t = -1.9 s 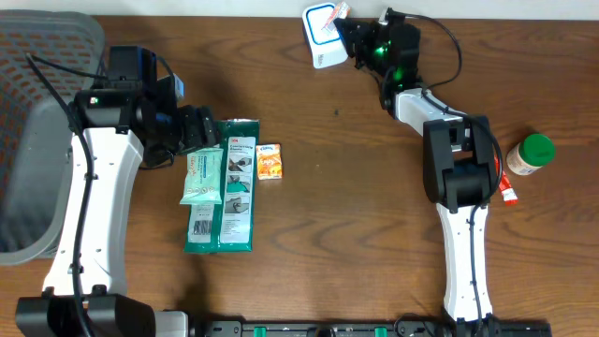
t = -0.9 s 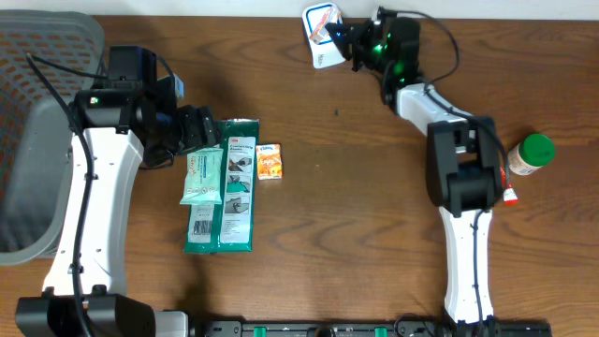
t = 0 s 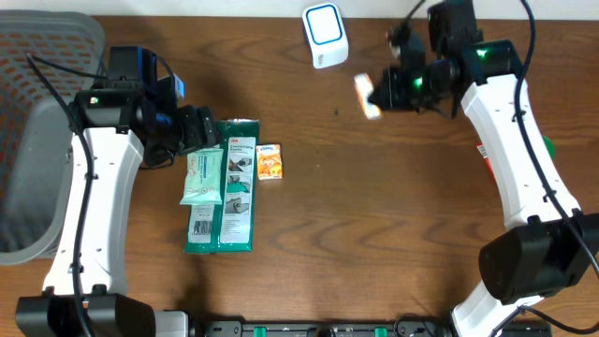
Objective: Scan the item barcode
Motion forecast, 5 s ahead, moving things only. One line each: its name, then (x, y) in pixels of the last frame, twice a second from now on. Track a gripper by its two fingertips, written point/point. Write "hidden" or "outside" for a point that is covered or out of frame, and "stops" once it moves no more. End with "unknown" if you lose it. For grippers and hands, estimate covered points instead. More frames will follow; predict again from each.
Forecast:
orange tissue packet: (368, 96) (441, 160) hidden hidden hidden (497, 161) stops
orange tissue packet: (269, 161) (269, 161) (269, 161) (269, 161) (269, 161) (269, 161) (268, 161) (267, 161) (266, 161) (325, 149) (338, 154)
jar with green lid: (531, 154) (531, 154) (533, 154) (542, 155) stops
red stick sachet: (498, 173) hidden hidden hidden hidden (515, 172) stops
robot's right gripper: (376, 104)/(376, 104) (430, 159)/(430, 159) (480, 167)/(480, 167) (468, 159)/(501, 160) (415, 121)/(452, 119) (298, 148)/(315, 143) (280, 161)/(287, 161) (270, 158)/(278, 158) (271, 166)/(272, 166) (336, 155)/(336, 155) (371, 165)/(371, 165)

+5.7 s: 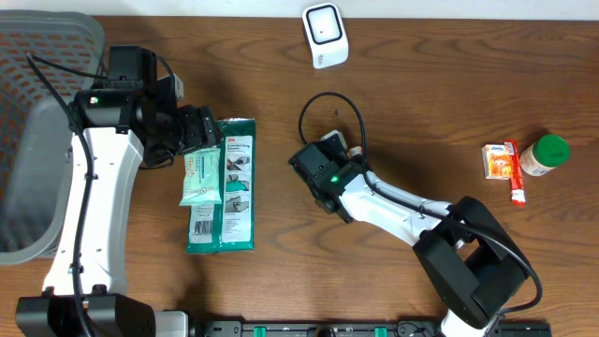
orange tissue packet: (356, 161) (354, 162) (354, 162) (354, 162) (354, 162) (354, 162) (349, 164) (332, 173) (334, 173) (331, 173) (328, 173)
robot's right gripper: (350, 173)/(364, 166) (335, 155)/(353, 147) (384, 130)/(408, 131) (414, 146)/(416, 147) (409, 151)/(410, 152) (401, 150)/(401, 150) (366, 161)/(366, 161) (337, 178)/(342, 179) (344, 161)/(355, 159) (345, 175)/(351, 174) (338, 175)/(347, 174)

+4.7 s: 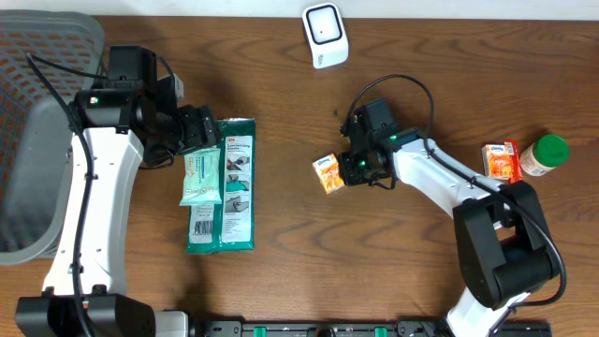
orange tissue packet: (329, 173) (327, 173) (327, 173) (327, 173) (327, 173) (328, 173) (334, 174) (381, 131) hidden (337, 26) (329, 17)
robot's right gripper: (340, 175)/(347, 174) (334, 168)/(345, 166) (331, 168)/(343, 166) (335, 168)/(346, 166) (331, 168)/(342, 165) (330, 175)/(339, 173) (346, 175)/(346, 175) (394, 135)/(394, 135) (396, 75)/(396, 75) (335, 35)/(335, 35) (332, 19)/(332, 19)

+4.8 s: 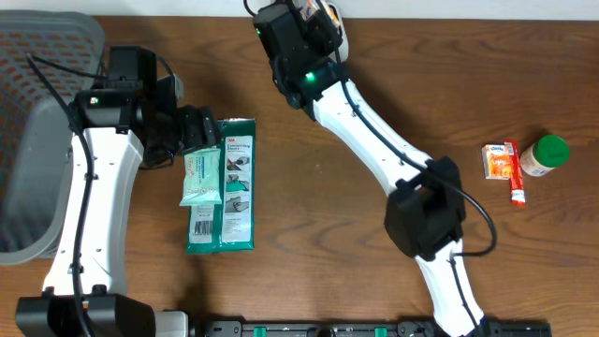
orange tissue packet: (323, 14) (339, 22) (332, 30) (339, 21) (382, 39) (427, 116) (456, 162) (460, 162) (464, 163) (477, 166) hidden
robot's right gripper: (327, 21)/(327, 21) (342, 28)/(342, 28) (336, 33)/(336, 33) (343, 25)/(343, 25) (403, 47)/(403, 47) (443, 125)/(443, 125) (454, 158)/(483, 158) (420, 144)/(454, 147) (424, 140)/(434, 141) (452, 159)/(457, 159) (446, 159)/(458, 159)

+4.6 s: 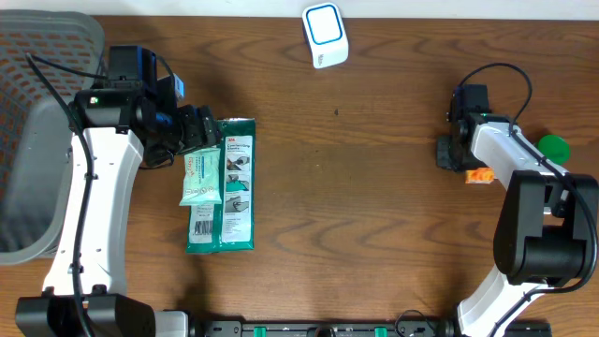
pale green wipes pack: (201, 177) (201, 177) (201, 177) (201, 177) (201, 177) (201, 177) (200, 176) (200, 175) (221, 168) (286, 166) (317, 176)
robot's left gripper: (180, 144)/(220, 133) (180, 144)/(220, 133) (180, 144)/(220, 133) (180, 144)/(220, 133) (177, 138)/(222, 126) (184, 170)/(206, 164) (198, 167)/(220, 164) (200, 173)/(216, 172) (216, 157)/(218, 157) (291, 155)/(292, 155) (325, 174)/(327, 173)
robot's right gripper: (456, 161)/(462, 161) (432, 153)/(446, 153) (340, 138)/(366, 137) (319, 154)/(349, 152) (323, 153)/(356, 151) (324, 153)/(357, 151) (326, 153)/(359, 151) (326, 153)/(360, 151) (327, 154)/(360, 151) (355, 143)/(379, 149) (349, 145)/(373, 150)

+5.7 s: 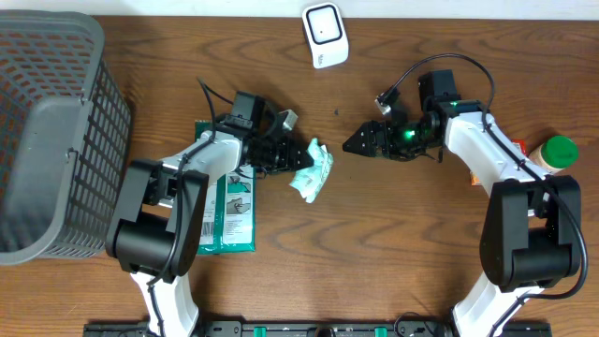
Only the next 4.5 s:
robot's left gripper: (305, 166)/(315, 165) (303, 157)/(305, 157) (319, 170)/(320, 170) (314, 175)/(317, 175) (293, 188)/(296, 188) (300, 180)/(303, 179) (301, 164)/(304, 164) (298, 162)/(301, 162) (296, 162)/(299, 162) (288, 152)/(293, 152)
robot's right gripper: (345, 147)/(369, 151) (347, 149)/(363, 151) (351, 149)/(362, 150) (351, 149)/(363, 150) (350, 149)/(362, 150) (342, 156)/(342, 156) (322, 166)/(322, 166) (308, 189)/(308, 189) (314, 204)/(314, 204) (319, 166)/(331, 167)

